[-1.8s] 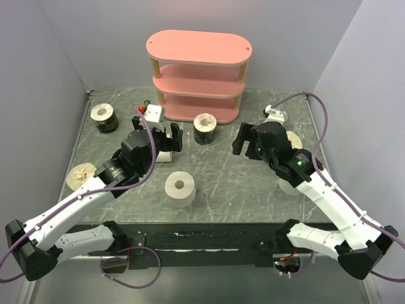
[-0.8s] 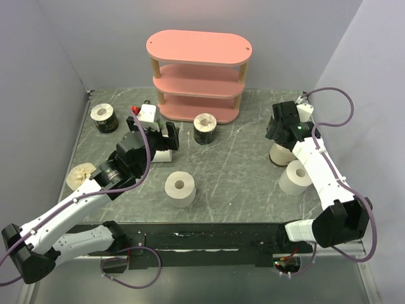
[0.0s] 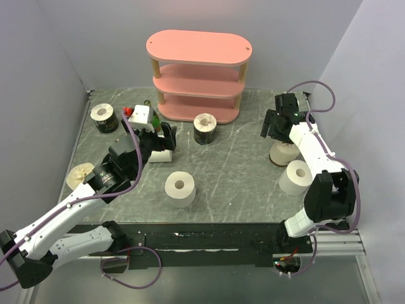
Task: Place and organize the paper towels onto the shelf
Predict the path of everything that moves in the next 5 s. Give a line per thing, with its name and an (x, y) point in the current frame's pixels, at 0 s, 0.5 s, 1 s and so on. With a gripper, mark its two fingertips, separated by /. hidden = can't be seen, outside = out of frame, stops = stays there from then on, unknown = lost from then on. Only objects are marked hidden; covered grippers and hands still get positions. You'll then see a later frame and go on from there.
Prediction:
white paper towel roll: (296, 178) (296, 178) (296, 178) (296, 178) (296, 178) (286, 176) (235, 154) (233, 146) stops
robot's right gripper: (266, 137)/(284, 141) (286, 152)/(302, 162) (289, 161)/(304, 171) (288, 159)/(302, 168) (289, 163)/(300, 171) (279, 164)/(287, 169) (225, 149)/(233, 146) (225, 148)/(234, 140) (241, 127)/(257, 125) (239, 135)/(254, 136) (238, 139)/(248, 140)

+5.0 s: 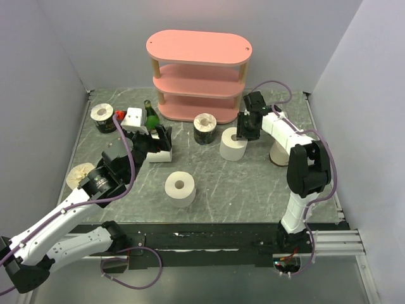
white paper towel roll: (234, 144) (234, 129) (233, 54) (235, 43) (234, 40) (233, 40) (231, 41) (229, 41) (225, 37) stops
robot's left gripper: (146, 124)/(171, 127) (145, 124)/(170, 126) (144, 124)/(169, 126) (143, 123)/(168, 126) (143, 123)/(168, 126) (143, 123)/(168, 126) (143, 123)/(168, 126) (146, 118)/(171, 120) (164, 101)/(188, 102) (157, 101)/(182, 101) (126, 128)/(149, 121)
robot's right gripper: (239, 139)/(248, 140) (240, 124)/(249, 125) (245, 53)/(254, 56) (246, 39)/(254, 44) (245, 40)/(253, 45) (242, 37)/(253, 43) (243, 28)/(254, 35) (239, 25)/(250, 31) (237, 23)/(248, 29) (236, 25)/(251, 32) (226, 34)/(245, 36)

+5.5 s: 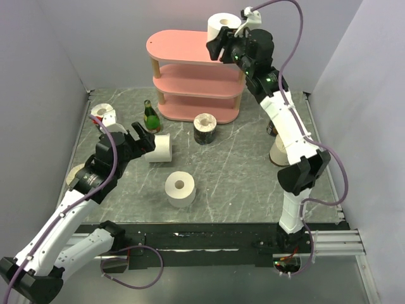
white paper towel roll: (180, 189) (180, 189) (180, 189) (180, 189) (180, 189) (180, 189) (180, 189) (180, 189) (180, 144) (174, 76) (175, 43)
robot's left gripper: (132, 142)/(153, 135) (131, 142)/(152, 135) (130, 142)/(151, 134) (131, 143)/(152, 136) (137, 143)/(157, 135) (159, 175)/(178, 172) (162, 185)/(179, 181) (166, 188)/(178, 186) (165, 151)/(176, 149) (155, 63)/(166, 59) (154, 41)/(164, 37)
robot's right gripper: (207, 44)/(222, 44) (191, 50)/(205, 50) (197, 47)/(213, 48) (207, 46)/(222, 49) (208, 53)/(224, 53) (223, 116)/(239, 113) (232, 131)/(248, 128) (231, 132)/(248, 129) (234, 135)/(250, 131) (239, 139)/(256, 136) (242, 141)/(259, 137)

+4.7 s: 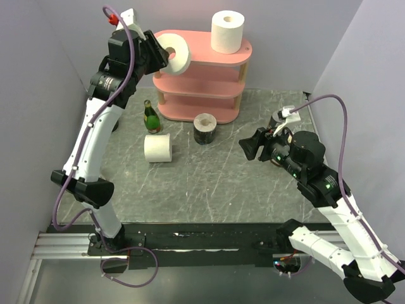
white paper towel roll: (172, 54) (177, 37) (184, 34) (187, 36) (190, 34) (194, 30) stops
robot's left gripper: (156, 57)/(167, 53) (158, 37)/(168, 33) (170, 39)/(179, 35) (172, 38)/(181, 35) (172, 37)/(184, 32) (171, 29)/(184, 23) (159, 56)/(177, 49) (129, 132)/(149, 124) (140, 151)/(155, 142) (143, 149)/(156, 140) (154, 149)/(166, 142)
robot's right gripper: (241, 141)/(257, 137) (242, 141)/(259, 137) (244, 142)/(260, 138) (244, 142)/(260, 138) (245, 142)/(261, 138) (245, 142)/(262, 138) (246, 143)/(264, 139) (240, 159)/(260, 152) stops

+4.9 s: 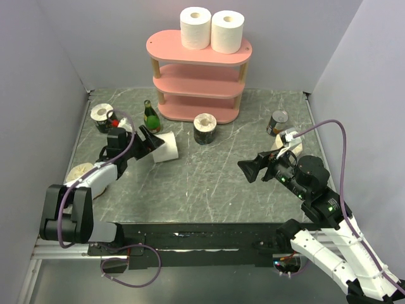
white paper towel roll: (164, 147) (175, 144) (175, 144) (175, 144) (175, 144) (175, 144) (176, 144) (175, 142) (174, 143) (174, 154) (174, 156)
robot's left gripper: (151, 149)/(164, 141) (164, 144)/(178, 140) (153, 153)/(169, 151) (154, 145)/(171, 148) (157, 146)/(168, 163) (160, 142)/(167, 158) (165, 139)/(171, 153) (167, 141)/(171, 150) (165, 139)/(171, 148) (160, 127)/(173, 136) (159, 143)/(174, 154)
robot's right gripper: (239, 161)/(257, 154) (238, 161)/(257, 154) (238, 161)/(257, 154) (238, 161)/(257, 154) (238, 161)/(257, 153) (240, 159)/(260, 151) (241, 158)/(262, 150) (241, 157)/(261, 149) (241, 157)/(262, 149) (246, 160)/(266, 152) (247, 160)/(267, 152)

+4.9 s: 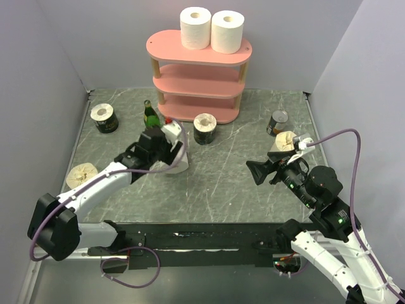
white paper towel roll: (174, 156) (174, 156) (174, 156) (174, 155) (175, 153) (177, 149) (168, 147) (156, 148) (152, 148) stops
robot's left gripper: (159, 141)/(173, 151) (160, 143)/(175, 158) (163, 151)/(174, 168) (167, 152)/(176, 166) (169, 153)/(176, 162) (168, 146)/(177, 153) (155, 145)/(165, 148) (143, 143)/(161, 142) (128, 133)/(146, 127) (131, 144)/(149, 136) (137, 149)/(150, 142)

